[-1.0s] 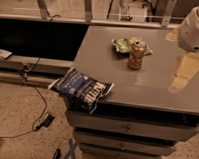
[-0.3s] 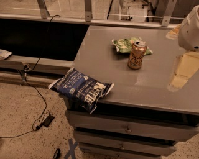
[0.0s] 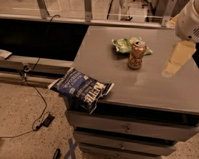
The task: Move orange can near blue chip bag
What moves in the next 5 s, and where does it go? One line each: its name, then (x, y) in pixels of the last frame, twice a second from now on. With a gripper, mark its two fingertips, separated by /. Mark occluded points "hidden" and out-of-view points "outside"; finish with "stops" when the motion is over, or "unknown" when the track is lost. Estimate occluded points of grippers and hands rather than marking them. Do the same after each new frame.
orange soda can: (137, 55) (137, 55) (137, 55) (137, 55) (136, 52) (137, 52) (126, 51) (111, 53) (98, 55) (94, 56) (93, 59)
robot gripper: (166, 75)/(168, 25) (154, 63)/(158, 20) (143, 58)/(150, 22) (137, 57)/(144, 30) (134, 54)/(138, 40) (134, 53)/(138, 39) (124, 54)/(126, 37) (111, 56)/(110, 37) (98, 57)/(95, 39) (95, 59)/(91, 41) (96, 62)/(89, 42)

